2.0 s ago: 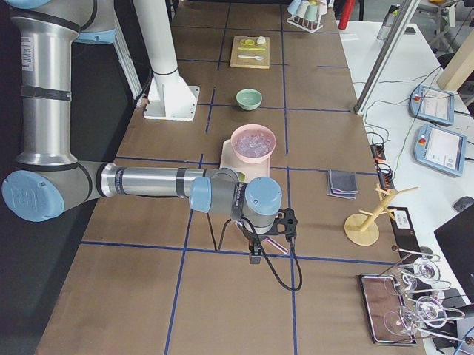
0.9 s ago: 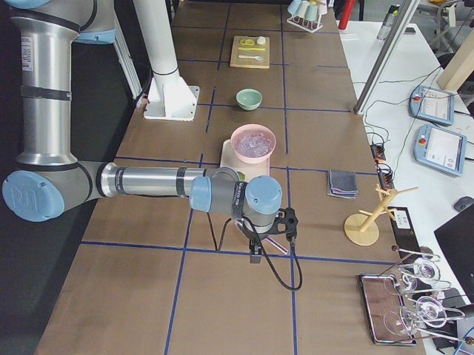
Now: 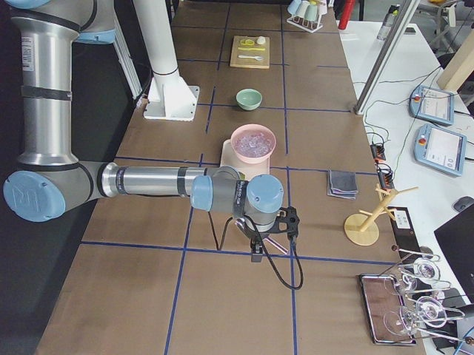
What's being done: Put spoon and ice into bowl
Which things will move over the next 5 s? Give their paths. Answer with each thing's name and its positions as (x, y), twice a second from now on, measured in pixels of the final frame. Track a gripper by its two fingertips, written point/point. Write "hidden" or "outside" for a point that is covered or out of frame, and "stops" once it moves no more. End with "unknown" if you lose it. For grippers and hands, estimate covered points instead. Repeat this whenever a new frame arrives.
robot's left gripper: outside outside outside/(270, 6) (268, 9)/(267, 16) (260, 23)/(260, 30) (255, 37)/(255, 45) (253, 44)/(253, 52) (251, 52)/(251, 59) (251, 53)/(250, 60) (250, 55)/(250, 60) (250, 57)/(250, 58)
robot's right gripper: (254, 228)/(255, 255) (256, 226)/(256, 253) (264, 217)/(266, 244) (264, 217)/(266, 244) (265, 211)/(267, 237) (273, 196)/(273, 222) (273, 175)/(272, 199) (272, 162)/(270, 185) (272, 160)/(270, 182) stops

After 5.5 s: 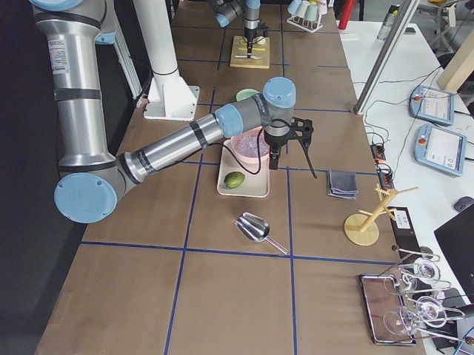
white spoon: (247, 57) hidden hidden hidden (243, 100) (243, 100) (243, 100) (243, 101) hidden hidden hidden
robot's left gripper: (247, 57)/(247, 58) (248, 56)/(248, 57) (243, 70)/(243, 71) (244, 92)/(244, 93) (245, 95)/(246, 98) (246, 78)/(248, 86) (247, 50)/(247, 58) (250, 27)/(248, 35) (252, 21)/(249, 30) stops
robot's right gripper: (276, 145)/(274, 166) (277, 126)/(274, 146) (273, 113)/(269, 131) (269, 106)/(265, 122) (268, 103)/(264, 120) (264, 105)/(261, 121) (259, 111)/(256, 126) (256, 118)/(254, 132) (252, 131)/(253, 145) (252, 138)/(253, 148) (249, 139)/(250, 148)

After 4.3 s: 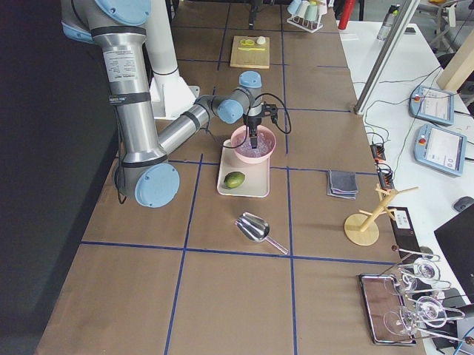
clear ice cube: (251, 148) (251, 148) (251, 148) (251, 148) (252, 147) (252, 146) (251, 139) (250, 124) (250, 104) (251, 95) hidden
robot's left gripper: (252, 21)/(249, 29) (253, 20)/(250, 28) (253, 19)/(250, 27) (253, 19)/(250, 27) (253, 19)/(250, 27) (253, 18)/(250, 27) (253, 18)/(250, 26) (254, 16)/(250, 24) (258, 3)/(254, 11) outside/(255, 6) outside/(254, 3)
robot's right gripper: (253, 135)/(254, 148) (251, 139)/(252, 148) (248, 140)/(249, 149) (248, 141)/(249, 150) (250, 140)/(251, 149) (251, 141)/(252, 149) (251, 139)/(251, 143) (248, 118)/(249, 122) (249, 99)/(249, 103) (252, 92)/(252, 95) (252, 86)/(252, 92)

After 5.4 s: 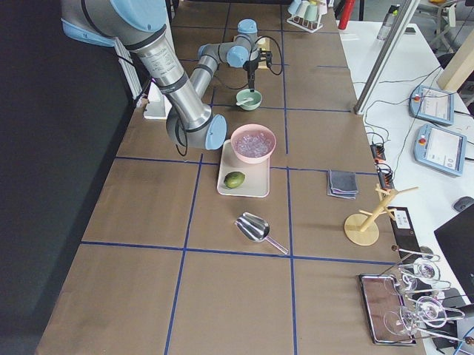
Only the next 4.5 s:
robot's right gripper: (252, 80)/(252, 92) (261, 90)/(263, 103) (277, 129)/(284, 145) (281, 190)/(289, 214) (278, 216)/(284, 242) (273, 231)/(276, 258) (274, 225)/(275, 253) stops

